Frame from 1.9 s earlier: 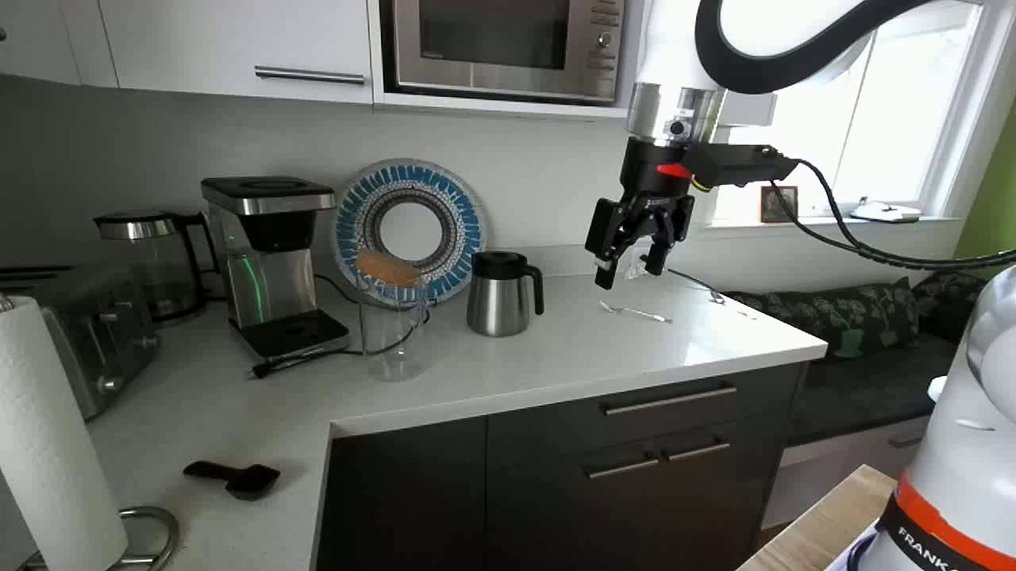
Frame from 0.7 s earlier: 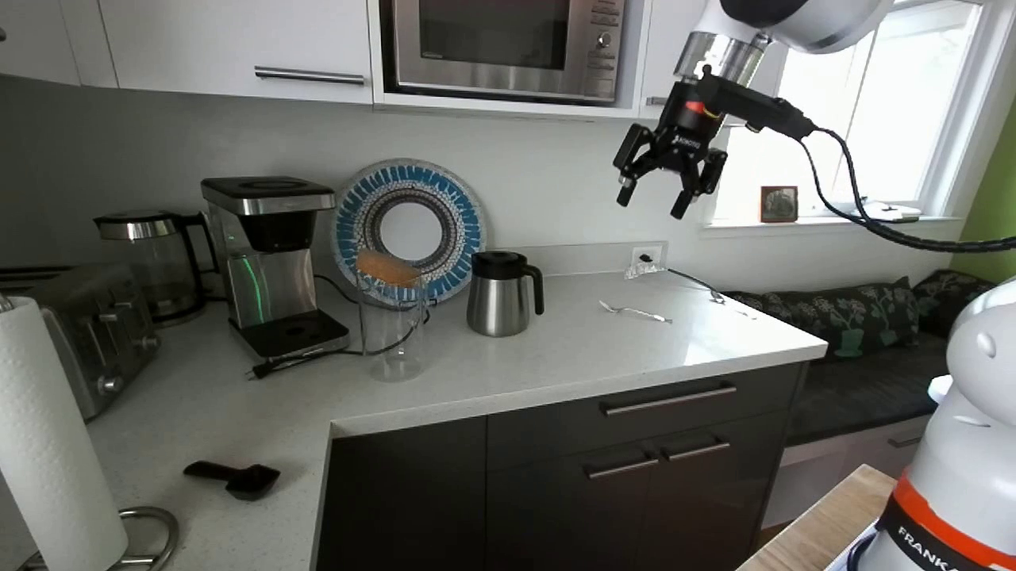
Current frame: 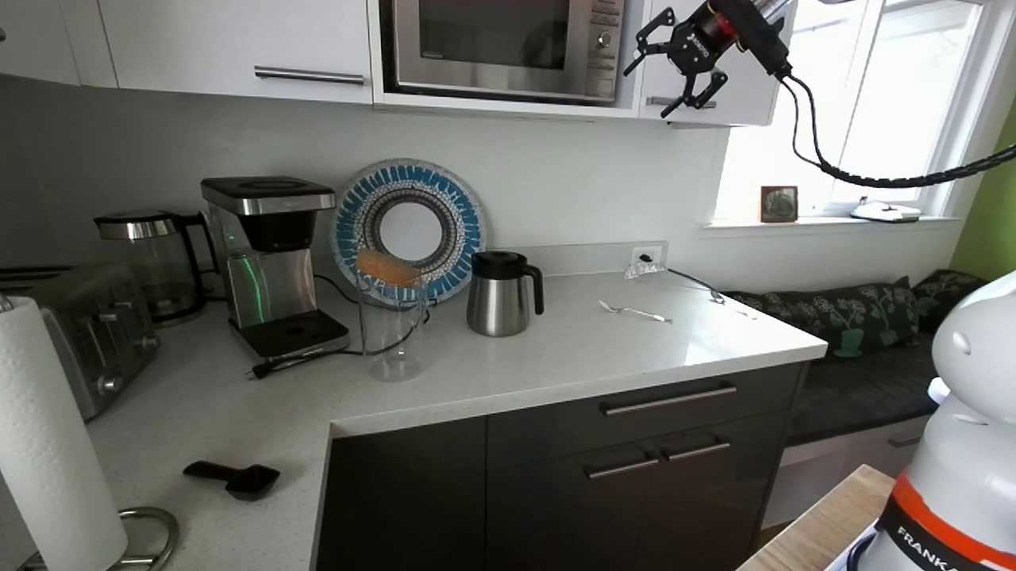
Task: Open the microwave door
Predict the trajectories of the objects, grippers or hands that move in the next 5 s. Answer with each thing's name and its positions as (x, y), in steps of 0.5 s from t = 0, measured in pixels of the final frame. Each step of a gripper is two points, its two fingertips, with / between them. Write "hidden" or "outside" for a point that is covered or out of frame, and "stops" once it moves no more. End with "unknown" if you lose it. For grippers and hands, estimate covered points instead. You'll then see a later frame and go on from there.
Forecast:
gripper: (661, 117)/(626, 80) (659, 114)/(625, 76) (664, 108)/(639, 70) (640, 84)/(631, 64) (616, 66)/(616, 66) (603, 71)/(603, 71) (597, 71)/(597, 71) (592, 68)/(592, 67) (586, 76)/(586, 75) (604, 83)/(604, 82) (603, 77)/(603, 77)

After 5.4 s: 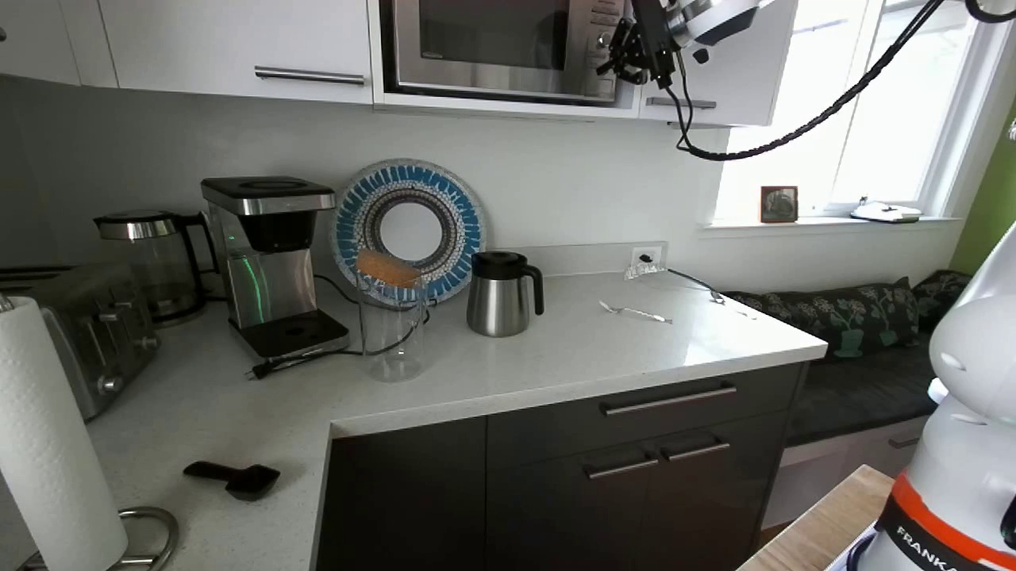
gripper: (599, 73)/(599, 73) (592, 68)/(592, 67) (589, 68)/(589, 67) (595, 66)/(595, 65) (605, 37)/(605, 37) (643, 4)/(643, 3) (688, 31)/(684, 27) (633, 42)/(612, 11) (610, 32)/outside (594, 11)/outside outside

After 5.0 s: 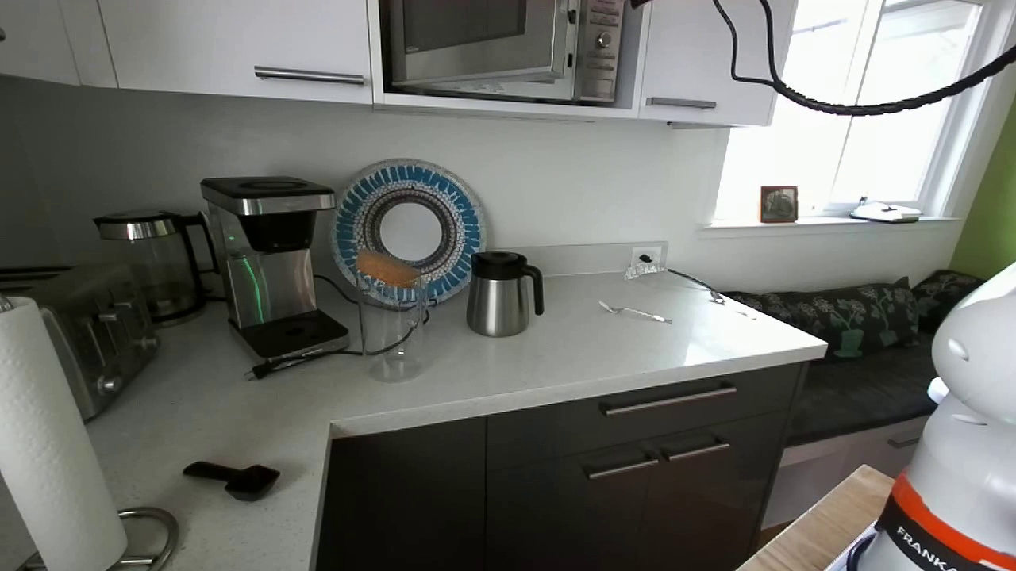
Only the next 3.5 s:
gripper: outside outside outside outside outside outside (721, 34)/(684, 1) (699, 133)/(665, 120)

